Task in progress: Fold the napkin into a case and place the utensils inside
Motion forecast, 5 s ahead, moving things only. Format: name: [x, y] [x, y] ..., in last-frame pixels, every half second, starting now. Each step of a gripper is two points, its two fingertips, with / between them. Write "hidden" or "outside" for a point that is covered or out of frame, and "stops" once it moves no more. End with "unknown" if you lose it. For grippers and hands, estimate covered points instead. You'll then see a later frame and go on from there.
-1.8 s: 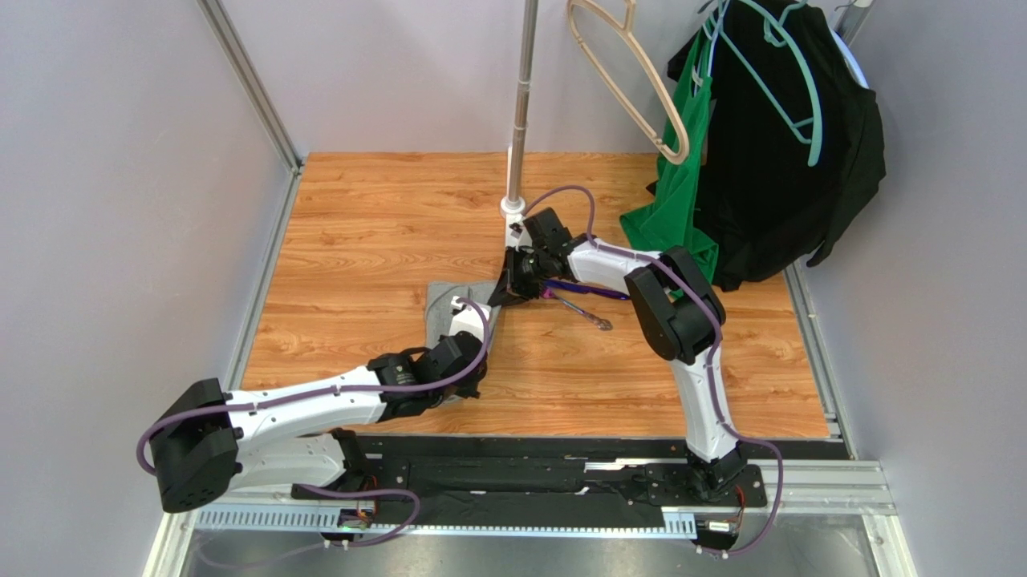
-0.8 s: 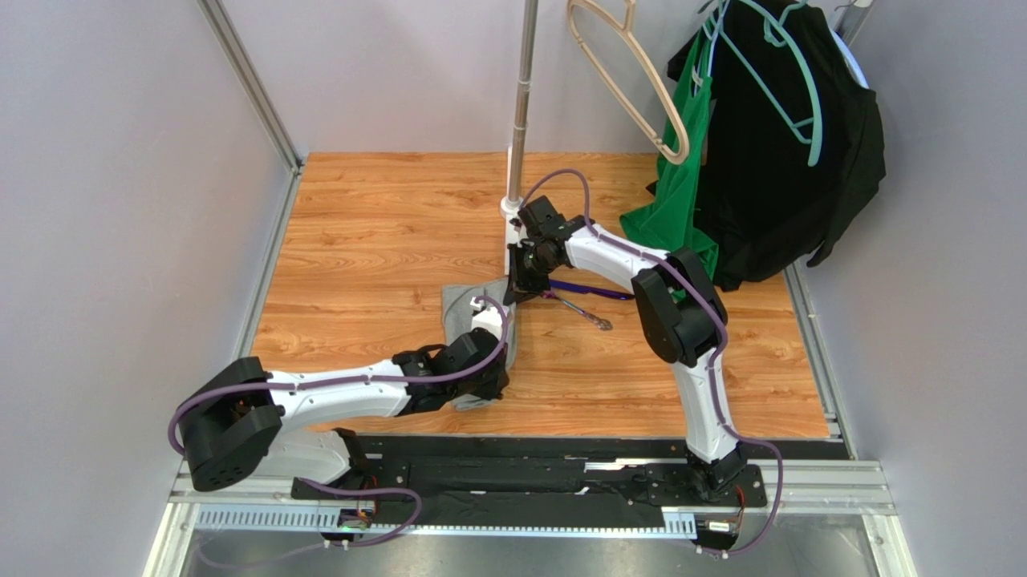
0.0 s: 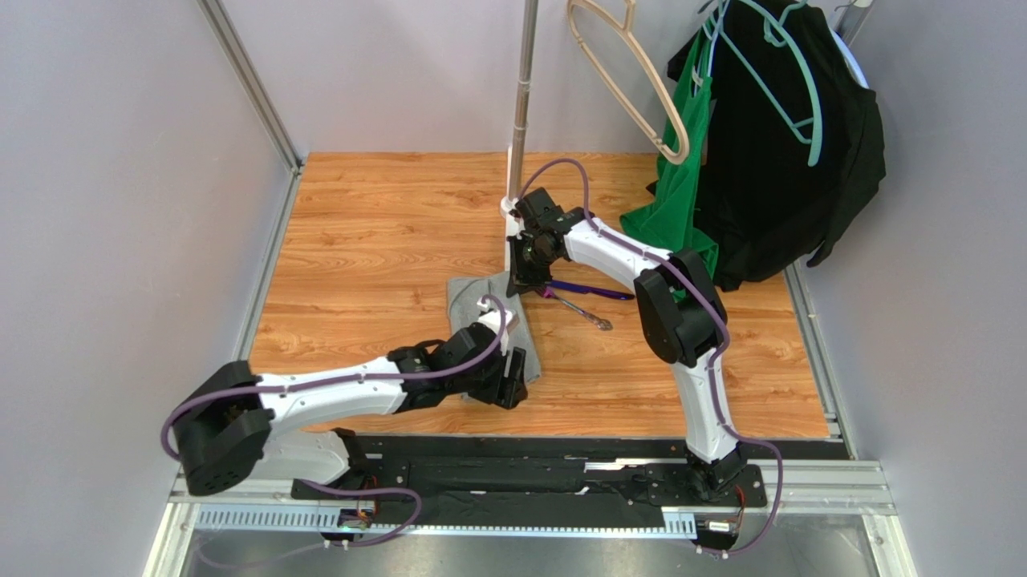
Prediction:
gray cloth napkin: [493, 333] [494, 333] [494, 333] [494, 331] [494, 330] [494, 330] [490, 334] [483, 337] [472, 331] stops
robot's left gripper: [500, 381]/[525, 391] [475, 280]/[475, 280] [489, 298]/[489, 298] [483, 289]/[483, 289] [486, 279]/[486, 279] [464, 272]/[464, 272] [470, 282]/[470, 282] [471, 281]/[471, 281] [465, 283]/[472, 279] [441, 282]/[476, 271] [454, 328]/[487, 321]
robot's right gripper: [511, 294]/[511, 294] [511, 291]/[511, 291] [509, 287]/[509, 287] [509, 287]/[509, 287] [509, 287]/[509, 287] [508, 287]/[508, 287] [495, 284]/[495, 284] [470, 298]/[470, 298] stops

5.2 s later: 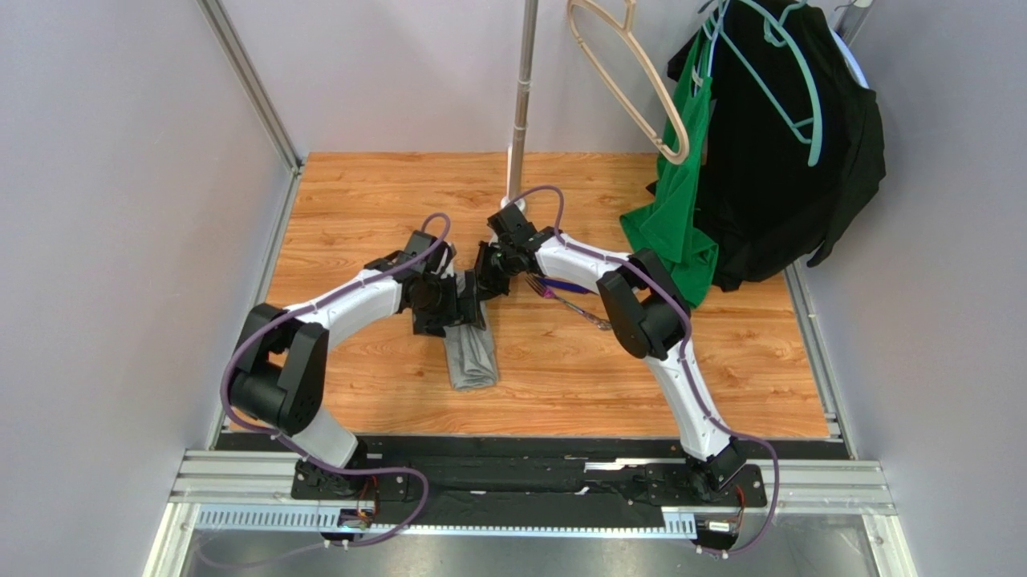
robot's left gripper: [447, 334]/[483, 326] [456, 335]/[470, 332] [463, 340]/[463, 340] [466, 343]/[466, 343] [467, 342]/[467, 342] [465, 339]/[465, 339] [464, 345]/[464, 345] [455, 351]/[463, 347] [424, 311]/[459, 296] [441, 307]/[443, 306] [448, 302]/[448, 302]
robot's right gripper: [463, 300]/[463, 300] [461, 300]/[464, 301] [459, 298]/[484, 303] [471, 297]/[496, 302] [439, 276]/[460, 285] [452, 273]/[472, 284] [476, 338]/[478, 339] [468, 379]/[468, 379] [468, 379]/[468, 379] [474, 384]/[474, 384] [478, 378]/[478, 378]

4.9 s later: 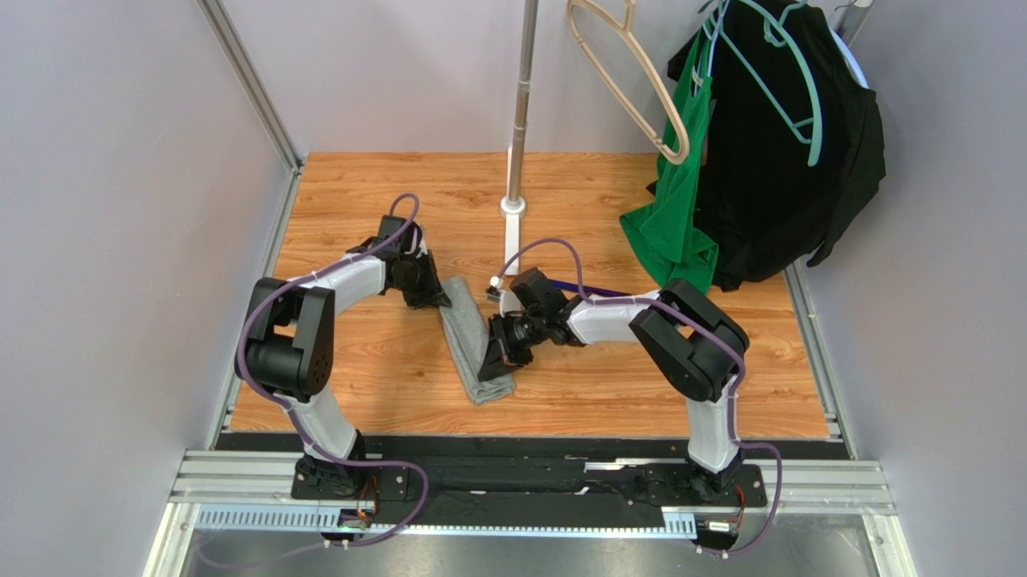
robot's left gripper: [448, 303]/[448, 303] [451, 305]/[451, 305] [428, 293]/[446, 285] [432, 294]/[455, 284] [443, 294]/[447, 292] [448, 288]/[448, 288] [451, 287]/[451, 287] [457, 281]/[457, 281] [459, 281]/[459, 281] [433, 283]/[446, 275] [446, 308]/[448, 307]
robot's right gripper: [479, 379]/[479, 379] [485, 388]/[485, 388] [490, 388]/[490, 388] [490, 388]/[490, 388] [491, 388]/[491, 388] [477, 338]/[493, 328] [448, 305]/[467, 290] [451, 306]/[466, 293] [457, 299]/[458, 298] [465, 301]/[465, 301] [475, 292]/[475, 292]

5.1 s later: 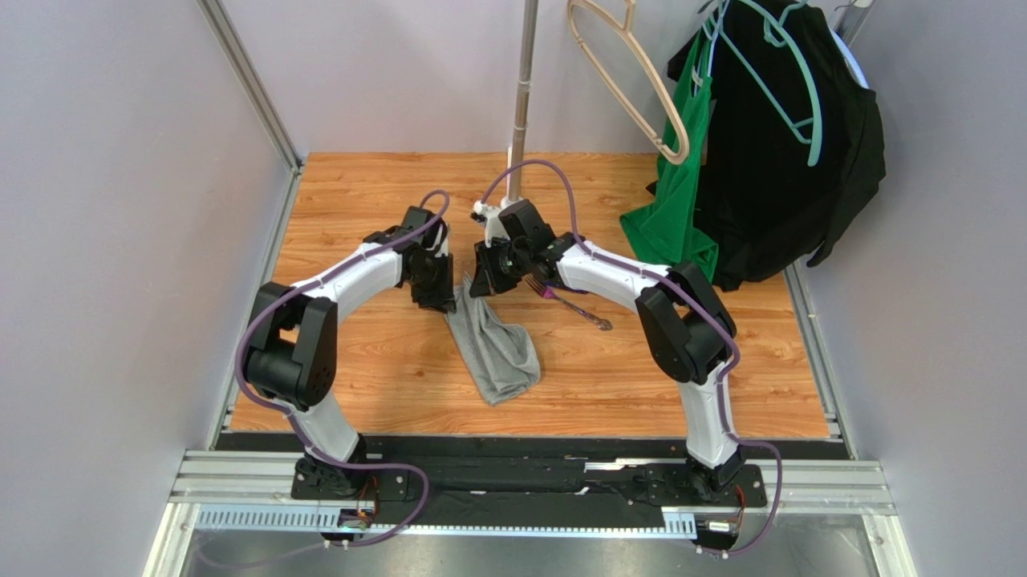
gray cloth napkin: [493, 345] [493, 345] [493, 345] [493, 349] [479, 351] stops
robot's right gripper: [473, 293]/[473, 293] [471, 298]/[471, 298] [469, 301]/[469, 301] [461, 316]/[462, 316] [454, 312]/[454, 312] [454, 303]/[454, 303] [451, 306]/[454, 308] [449, 303]/[457, 307] [443, 290]/[450, 295] [443, 301]/[445, 302] [441, 310]/[441, 310]

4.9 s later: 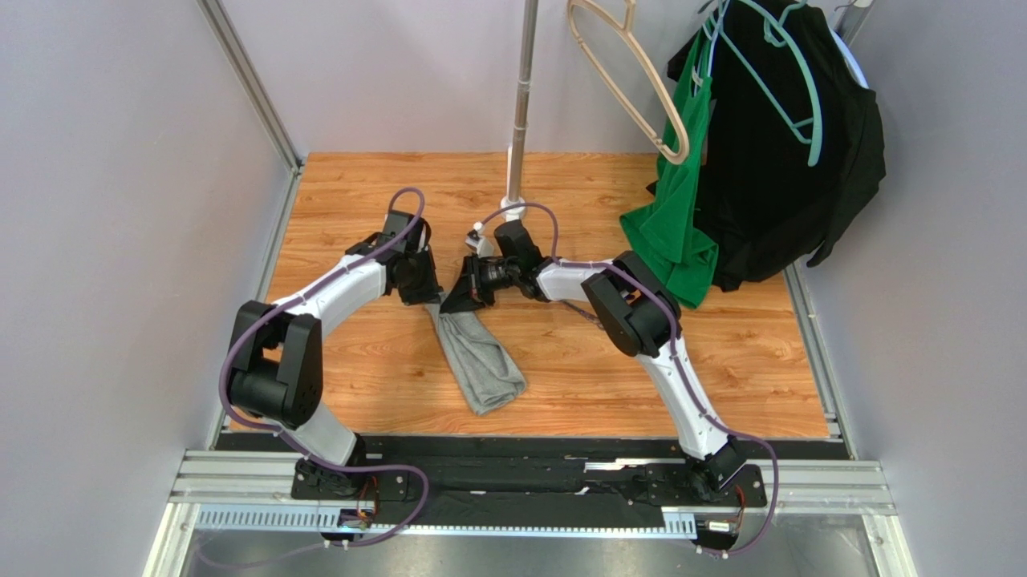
robot's left gripper: [439, 299]/[439, 299] [440, 309]/[440, 309] [436, 309]/[436, 309] [440, 312]/[440, 312] [439, 315]/[439, 315] [419, 318]/[450, 304] [419, 359]/[446, 342] [430, 365]/[458, 342] [440, 359]/[460, 342] [450, 363]/[464, 355] [450, 387]/[468, 373]
robot's right gripper: [441, 310]/[441, 310] [439, 305]/[439, 306] [451, 300]/[454, 302] [442, 319]/[443, 319] [445, 318]/[445, 318] [462, 313]/[463, 314] [476, 340]/[477, 341] [463, 363]/[464, 363] [468, 359]/[472, 359] [485, 361]/[498, 357] [490, 379]/[504, 374]

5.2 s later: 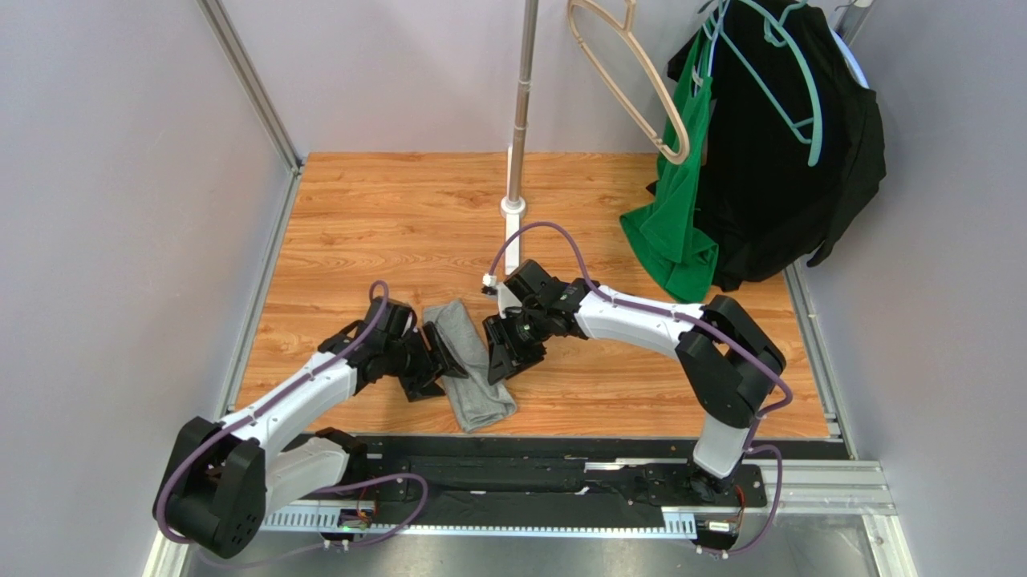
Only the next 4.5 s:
robot's left gripper: [445, 391]/[466, 374] [450, 393]/[462, 383] [459, 391]/[459, 391] [458, 392]/[458, 392] [444, 369]/[448, 366] [451, 323]/[451, 323] [449, 338]/[449, 338] [448, 338]/[448, 338] [442, 327]/[442, 327] [412, 314]/[421, 311]
robot's right gripper: [490, 382]/[503, 377] [490, 378]/[499, 374] [469, 393]/[469, 393] [460, 400]/[460, 400] [464, 404]/[464, 404] [464, 404]/[464, 404] [464, 397]/[472, 396] [450, 323]/[451, 323] [445, 348]/[445, 348] [443, 348]/[443, 348]

